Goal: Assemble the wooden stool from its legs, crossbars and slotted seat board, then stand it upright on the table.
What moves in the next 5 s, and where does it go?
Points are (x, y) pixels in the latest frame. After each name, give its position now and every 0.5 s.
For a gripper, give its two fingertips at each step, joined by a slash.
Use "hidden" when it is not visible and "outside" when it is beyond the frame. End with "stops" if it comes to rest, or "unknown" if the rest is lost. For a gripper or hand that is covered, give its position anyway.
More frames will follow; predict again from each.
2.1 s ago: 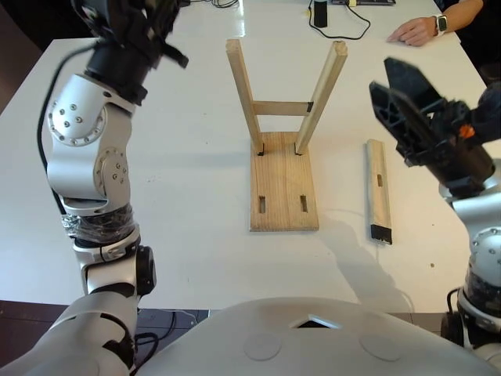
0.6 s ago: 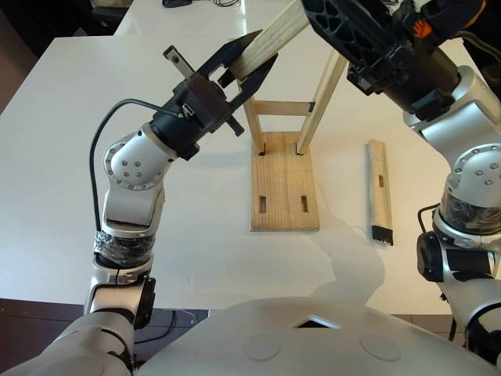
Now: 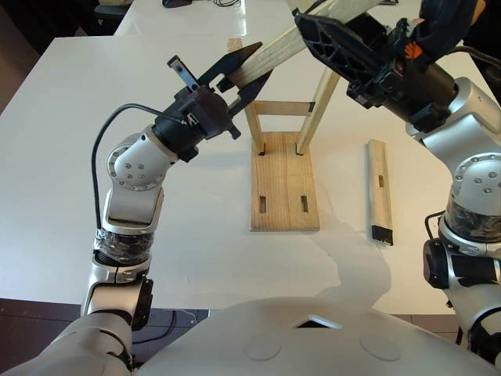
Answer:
wooden leg with attached crossbar: (305, 30) (333, 13) (341, 128) (340, 174) (334, 173) (328, 173) (324, 179) (320, 190) stops
slotted wooden leg with black tip: (380, 191) (380, 191) (380, 191) (380, 191) (380, 191) (380, 191) (380, 191) (380, 191) (380, 191) (380, 191) (392, 170)
left gripper: (262, 42)/(272, 70) (220, 24)/(250, 60) (203, 51)/(230, 78) (200, 63)/(225, 86) (207, 65)/(230, 89) (213, 67)/(236, 91) (217, 72)/(238, 96) (219, 79)/(239, 102) (216, 121)/(233, 143) (213, 173)/(225, 193) (204, 162)/(218, 181)
right gripper: (294, 13)/(321, 0) (341, 0)/(361, 0) (331, 143)/(338, 124) (324, 198)/(325, 173) (320, 196)/(319, 172) (316, 194)/(313, 171) (314, 206)/(314, 182) (315, 228)/(318, 200) (335, 222)/(351, 204) (360, 210)/(390, 204) (374, 194)/(405, 193)

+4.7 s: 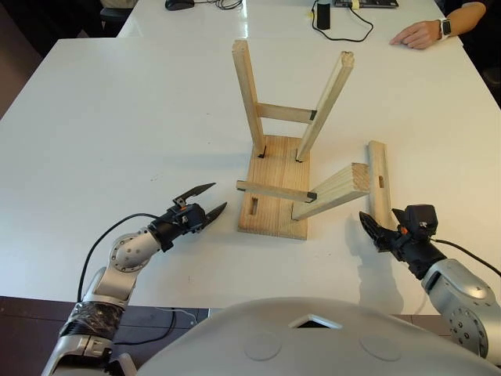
wooden leg with attached crossbar: (319, 192) (324, 191) (329, 191) stops
slotted wooden leg with black tip: (380, 191) (400, 157) (420, 122) (408, 90) (373, 61) (362, 69) (322, 77) (314, 71) (308, 43) (250, 59) (213, 133)
left gripper: (215, 183)/(227, 202) (196, 148)/(212, 167) (176, 113)/(197, 132) (214, 66)/(237, 82) (291, 11)/(314, 23) (327, 5)/(338, 43) (347, 21)/(353, 71) (341, 31)/(346, 69) (299, 7)/(311, 14) (241, 19)/(253, 23) (227, 115)/(232, 138)
right gripper: (359, 211)/(392, 209) (383, 182)/(414, 182) (407, 153)/(436, 154) (401, 134)/(424, 122) (375, 122)/(390, 86) (378, 141)/(390, 96) (363, 160)/(373, 114) (363, 160)/(370, 116) (373, 135)/(375, 95) (391, 122)/(396, 91) (403, 137)/(410, 105)

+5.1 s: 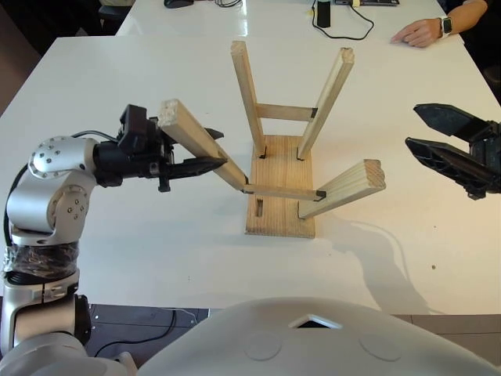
wooden seat board with two legs and crossbar: (283, 154) (283, 154) (284, 154) (284, 154) (283, 154) (284, 154) (286, 155) (290, 150) (295, 141) (300, 131) (302, 125)
wooden leg with attached crossbar: (330, 190) (330, 190) (332, 190) (331, 189) (328, 189) (326, 191) (326, 193) (333, 186) (344, 170) (355, 148) (361, 136)
slotted wooden leg with black tip: (205, 147) (218, 183) (217, 188) (212, 183) (213, 177) (218, 175) (226, 176) (238, 172) (252, 163) (271, 153) (282, 146)
left gripper: (224, 135)/(228, 161) (237, 170)/(240, 197) (238, 176)/(240, 203) (232, 172)/(233, 198) (233, 166)/(232, 191) (240, 167)/(237, 192) (248, 170)/(245, 193) (258, 166)/(256, 188) (270, 156)/(271, 178) (285, 144)/(289, 166) (294, 137)/(300, 158)
right gripper: (406, 140)/(413, 108) (418, 136)/(423, 104) (412, 139)/(415, 107) (400, 151)/(404, 119) (392, 155)/(399, 124) (386, 157)/(395, 125) (381, 160)/(390, 128) (384, 143)/(396, 111) (370, 122)/(386, 95) (322, 117)/(343, 100) (318, 109)/(345, 99)

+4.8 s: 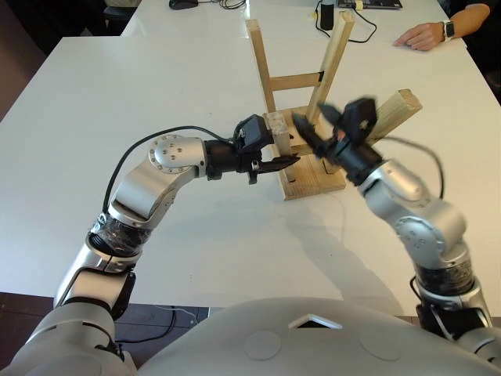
wooden seat board with two legs and crossbar: (302, 125) (302, 125) (302, 126) (295, 123) (297, 121) (300, 120) (297, 118) (303, 122) (286, 135) (282, 141) (272, 148)
wooden leg with attached crossbar: (362, 136) (360, 136) (359, 136) (349, 134) (349, 133) (353, 133) (349, 131) (360, 134) (357, 140) (357, 145) (353, 140)
slotted wooden leg with black tip: (282, 146) (282, 146) (282, 145) (273, 141) (274, 140) (279, 140) (274, 138) (286, 145) (281, 169) (289, 175) (306, 180)
left gripper: (294, 137)/(301, 158) (294, 137)/(300, 158) (294, 137)/(299, 158) (285, 133)/(290, 154) (286, 132)/(291, 153) (290, 133)/(295, 154) (285, 131)/(290, 152) (294, 139)/(300, 161) (279, 167)/(287, 197) (283, 177)/(289, 209) (289, 171)/(295, 201)
right gripper: (293, 114)/(318, 103) (357, 102)/(386, 93) (421, 90)/(454, 83) (390, 107)/(421, 97) (416, 103)/(450, 93) (421, 92)/(459, 81) (369, 104)/(403, 95) (412, 101)/(449, 89) (357, 119)/(390, 108) (364, 154)/(388, 138) (357, 176)/(377, 156)

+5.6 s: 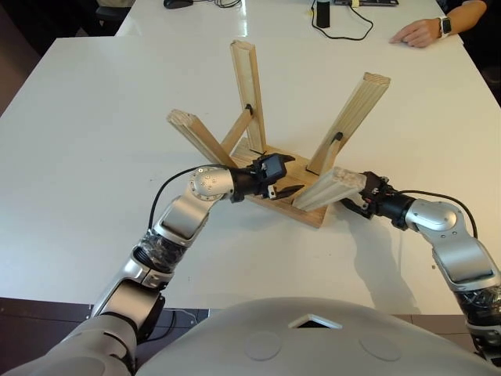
wooden seat board with two legs and crossbar: (256, 157) (256, 157) (256, 157) (262, 169) (268, 156) (267, 156) (268, 168) (268, 179) (268, 179) (268, 179) (273, 175)
wooden leg with attached crossbar: (347, 130) (347, 130) (347, 130) (348, 133) (338, 121) (326, 133) (321, 152) (318, 166) stops
slotted wooden leg with black tip: (330, 189) (330, 189) (330, 189) (350, 196) (360, 137) (351, 114) (344, 127) (339, 141) (339, 141) (340, 142) (342, 133)
left gripper: (295, 159)/(305, 186) (243, 185)/(247, 214) (202, 158)/(215, 179) (209, 179)/(221, 202) (210, 174)/(221, 200) (204, 165)/(214, 194) (205, 175)/(213, 205) (213, 197)/(219, 227) (221, 199)/(226, 224) (234, 205)/(239, 222) (228, 211)/(233, 226)
right gripper: (338, 198)/(356, 175) (338, 200)/(359, 180) (337, 205)/(359, 188) (338, 224)/(358, 205) (355, 207)/(370, 186) (363, 201)/(378, 175) (364, 210)/(377, 183) (362, 224)/(371, 198) (340, 237)/(350, 211) (330, 238)/(341, 218) (343, 232)/(354, 217)

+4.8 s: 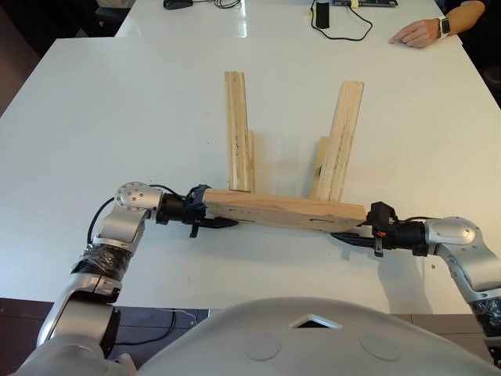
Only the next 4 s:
wooden seat board with two legs and crossbar: (269, 180) (278, 170) (320, 96) (331, 59) (321, 41) (302, 36) (287, 32) stops
wooden leg with attached crossbar: (320, 169) hidden hidden (376, 106) (361, 100) (343, 93) (328, 88) stops
slotted wooden leg with black tip: (341, 144) (342, 120) hidden hidden (354, 50) (340, 47) (329, 45) stops
left gripper: (234, 210)/(239, 222) (221, 211)/(227, 230) (251, 169)/(261, 174) (276, 112)/(284, 106) (269, 69)/(276, 59) (232, 87)/(248, 88) (195, 113)/(218, 123) (188, 133)/(209, 138) (193, 132)/(209, 133)
right gripper: (330, 234)/(339, 221) (359, 229)/(370, 213) (427, 125)/(420, 136) (434, 70)/(425, 88) (412, 60)/(409, 76) (399, 87)/(410, 96) (384, 134)/(407, 136) (368, 145)/(391, 145) (365, 134)/(387, 132)

